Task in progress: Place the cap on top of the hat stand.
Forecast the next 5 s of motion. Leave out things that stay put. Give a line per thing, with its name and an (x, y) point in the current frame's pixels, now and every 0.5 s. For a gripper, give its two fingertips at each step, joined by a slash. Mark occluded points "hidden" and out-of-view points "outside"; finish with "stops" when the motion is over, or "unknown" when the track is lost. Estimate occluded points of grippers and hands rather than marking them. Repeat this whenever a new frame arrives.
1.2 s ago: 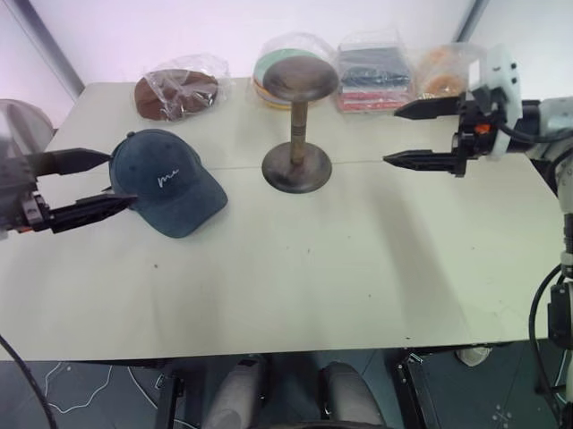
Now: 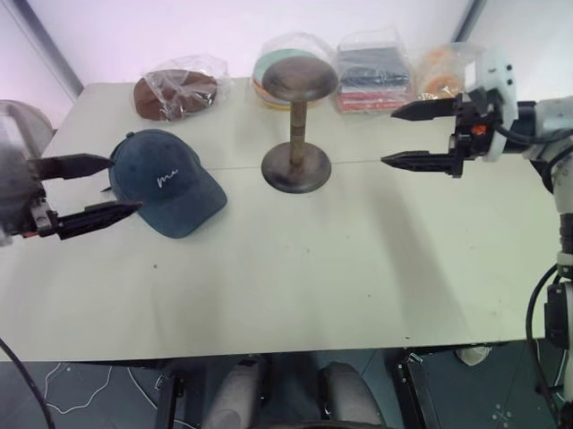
dark blue baseball cap: (167, 182) (167, 182) (167, 182) (167, 182) (167, 182) (167, 182) (167, 182) (167, 182) (167, 182) (164, 176) (159, 166)
left gripper: (115, 163)/(143, 204) (141, 181)/(163, 215) (158, 191)/(178, 216) (178, 213)/(187, 228) (184, 211)/(188, 229) (174, 209)/(182, 230) (164, 212)/(176, 232) (166, 216)/(176, 230) (167, 220)/(176, 229) (163, 216)/(170, 222) (156, 207)/(162, 212)

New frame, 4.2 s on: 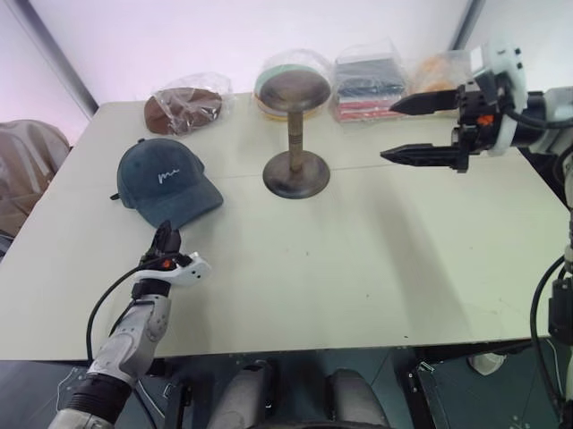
dark blue baseball cap: (167, 182) (162, 172) (158, 163) (149, 135) (178, 76) (208, 18) (249, 45) (284, 80) (309, 110) (309, 117) (309, 124)
left gripper: (167, 221)/(176, 229) (160, 212)/(167, 218) (153, 204)/(158, 208) (146, 182)/(149, 184) (170, 128)/(174, 130) (194, 73)/(199, 76) (233, 100)/(237, 102) (262, 134)/(267, 137) (282, 162)/(287, 166) (277, 175)/(288, 188) (272, 189)/(289, 210)
right gripper: (389, 109)/(380, 154) (389, 110)/(380, 155) (389, 111)/(380, 156) (386, 115)/(379, 160) (393, 109)/(383, 153) (399, 103)/(388, 147) (422, 100)/(402, 141) (440, 104)/(415, 143) (450, 106)/(422, 145) (445, 106)/(418, 145) (441, 105)/(415, 146)

